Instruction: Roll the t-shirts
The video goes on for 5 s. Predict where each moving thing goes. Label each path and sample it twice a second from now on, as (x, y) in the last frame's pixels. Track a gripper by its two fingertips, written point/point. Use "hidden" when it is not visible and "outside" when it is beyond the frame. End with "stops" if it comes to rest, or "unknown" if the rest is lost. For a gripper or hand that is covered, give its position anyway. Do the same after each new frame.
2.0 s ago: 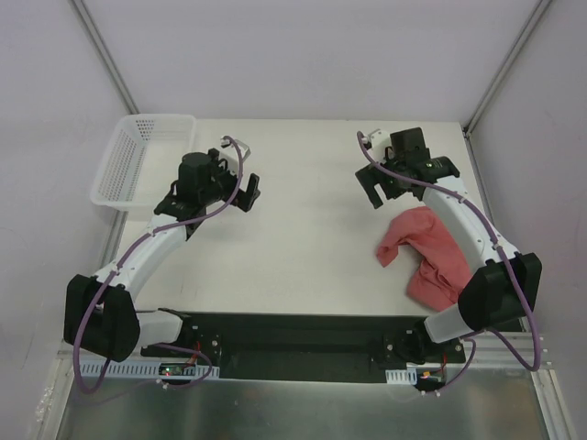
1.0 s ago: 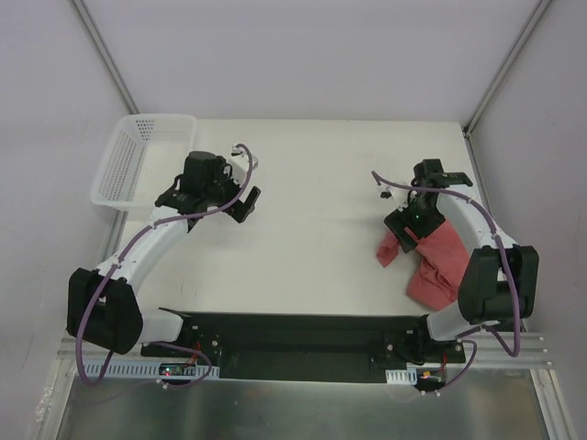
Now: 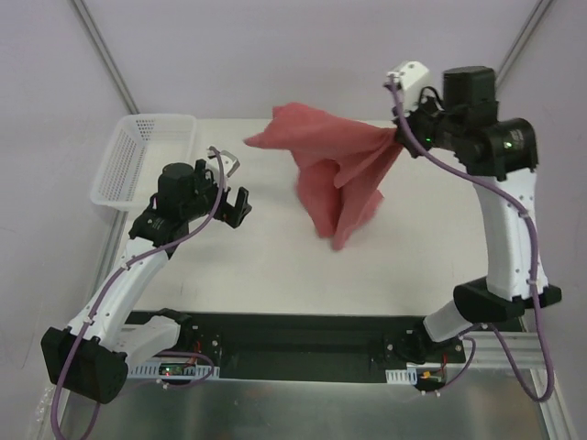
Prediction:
red t-shirt: (335, 165) (348, 191) (367, 225) (386, 258) (377, 255) (325, 186) (352, 204) stops
robot's left gripper: (223, 187)/(251, 206) (231, 195)/(256, 213) (199, 196)/(229, 200) (169, 188)/(203, 186) (163, 194)/(197, 189) (177, 187)/(207, 183) (213, 188)/(240, 191) (222, 201)/(248, 204) (193, 207)/(221, 205) stops
robot's right gripper: (396, 137)/(396, 137) (437, 217)/(452, 220) (340, 229)/(346, 217) (301, 248)/(303, 234) (285, 196)/(285, 196) (405, 83)/(405, 83) (442, 232)/(460, 237) (347, 218)/(355, 204) (313, 221)/(317, 206) (323, 219)/(327, 207) (329, 210)/(329, 210)

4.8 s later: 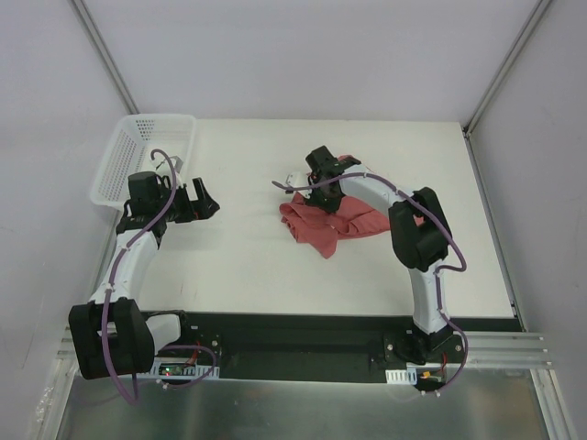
red t-shirt: (353, 205) (353, 206) (361, 206) (368, 205) (370, 205) stops
robot's left gripper: (190, 208)/(217, 205) (192, 206)/(218, 202) (202, 198)/(228, 197) (203, 198)/(229, 198) (199, 195)/(226, 196) (196, 202)/(224, 202) (198, 202)/(225, 203) (256, 195)/(278, 203) (283, 204)/(302, 210) (298, 210)/(307, 213) (300, 211)/(301, 211)
robot's right gripper: (328, 211)/(328, 211) (358, 177)/(358, 177) (429, 198)/(430, 197) (381, 221)/(389, 207) (360, 264)/(356, 248) (354, 267)/(348, 254) (349, 247)/(349, 247) (433, 141)/(433, 141) (435, 166)/(435, 166) (435, 167)/(435, 167) (434, 171)/(434, 171)

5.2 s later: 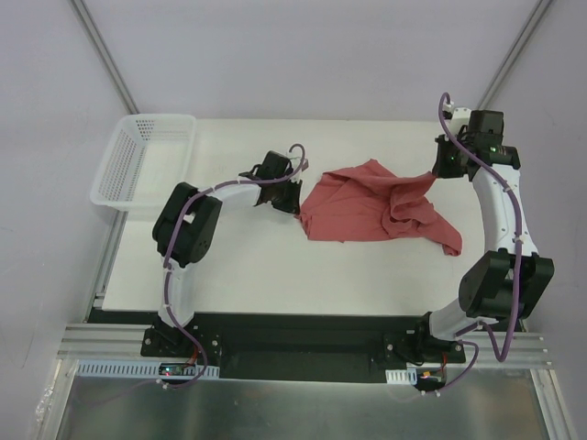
red t-shirt: (374, 205) (343, 202) (340, 176) (322, 156) (353, 175) (335, 192) (332, 208) (363, 114) (367, 148) (344, 211) (315, 252)
robot's left gripper: (297, 210)/(298, 211) (261, 177)/(262, 177) (229, 118)/(230, 119) (178, 87)/(180, 88) (116, 80)/(118, 81) (81, 48)/(84, 50) (214, 91)/(215, 92) (200, 56)/(202, 57) (123, 66)/(126, 67) (130, 48)/(132, 50) (230, 136)/(231, 137)
robot's right gripper: (434, 171)/(434, 171) (440, 156)/(440, 156) (477, 96)/(477, 96) (516, 87)/(516, 87) outside outside (493, 77)/(493, 77) (538, 37)/(538, 37) outside outside (430, 143)/(430, 143)

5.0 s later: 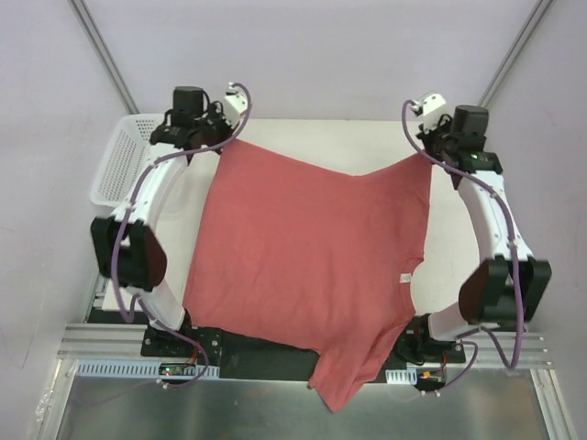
red t-shirt: (315, 252) (317, 240) (323, 207) (324, 214) (324, 223) (325, 227) stops
robot's left gripper: (230, 136)/(231, 137) (234, 140)/(234, 141) (233, 126)/(234, 127) (233, 143)/(234, 144) (229, 148)/(230, 149) (225, 160)/(225, 161) (223, 180)/(223, 181) (207, 166)/(216, 181) (219, 147)/(220, 147) (226, 156)/(226, 157) (223, 162)/(223, 162)
robot's right gripper: (430, 143)/(430, 143) (419, 142)/(419, 142) (421, 122)/(421, 122) (425, 141)/(425, 141) (426, 165)/(426, 165) (425, 179)/(425, 179) (419, 207)/(419, 207) (418, 192)/(427, 187) (416, 180)/(423, 178) (406, 178)/(413, 177) (405, 184)/(408, 184)

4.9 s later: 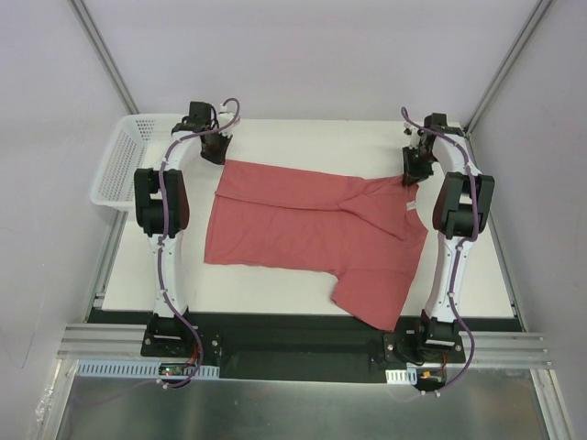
robot's left gripper: (223, 162)/(224, 162) (218, 171)/(219, 172) (232, 158)/(233, 158) (235, 161)/(236, 162) (230, 169)/(230, 169) (231, 151)/(239, 154) (247, 160)/(254, 163) (246, 165)/(254, 167) (245, 166)/(253, 169) (244, 168)/(251, 171) (243, 175)/(251, 178)
robot's right gripper: (405, 184)/(408, 184) (409, 183)/(414, 183) (425, 166)/(430, 166) (404, 174)/(405, 174) (413, 180)/(414, 180) (404, 179)/(413, 174) (375, 202)/(382, 197) (377, 204)/(383, 199) (377, 207)/(377, 207) (373, 203)/(373, 203) (366, 223)/(367, 223)

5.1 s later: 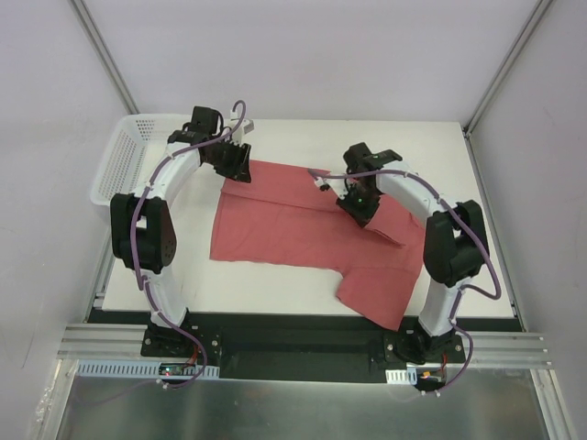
robot's left gripper: (243, 176)/(251, 180) (246, 181)/(254, 184) (241, 185)/(248, 188) (238, 186)/(246, 190) (237, 190)/(244, 194) (236, 190)/(244, 194) (236, 191)/(244, 195) (236, 191)/(244, 195) (236, 190)/(244, 194) (237, 187)/(244, 191) (240, 178)/(247, 181)
robot's right gripper: (361, 226)/(362, 224) (374, 214)/(380, 208) (407, 227)/(417, 224) (401, 244)/(410, 242) (397, 247)/(405, 245) (399, 249)/(405, 247) (403, 245)/(406, 244) (405, 243)/(406, 243) (395, 247)/(395, 247) (392, 250)/(393, 249) (418, 193)/(423, 192)

